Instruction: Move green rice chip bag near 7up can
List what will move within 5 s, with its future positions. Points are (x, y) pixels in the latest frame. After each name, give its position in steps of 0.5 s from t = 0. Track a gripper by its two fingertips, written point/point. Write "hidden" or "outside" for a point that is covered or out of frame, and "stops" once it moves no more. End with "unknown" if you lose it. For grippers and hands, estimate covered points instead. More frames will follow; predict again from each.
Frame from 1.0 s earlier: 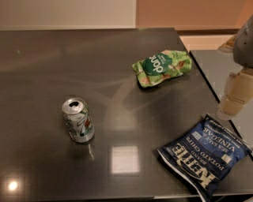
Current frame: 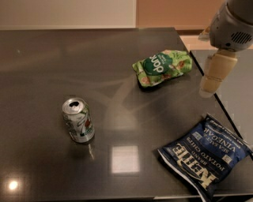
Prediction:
robot gripper: (206, 94)/(200, 38) (192, 78)/(186, 30) (181, 67)/(178, 24) (179, 70)/(176, 32) (178, 75)/(174, 40) (176, 75)/(173, 42) (174, 76)/(172, 43) (172, 75)/(171, 48) (171, 74)/(170, 56) (172, 75)/(171, 60) (172, 74)/(169, 60)

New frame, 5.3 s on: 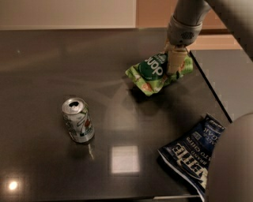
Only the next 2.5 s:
green rice chip bag: (159, 72) (152, 86) (143, 101) (132, 102) (125, 102) (121, 102)
robot gripper: (171, 73)/(168, 60) (166, 85)/(162, 72) (159, 99)/(153, 84) (147, 100)/(142, 85) (140, 100)/(134, 85) (136, 99)/(131, 85)

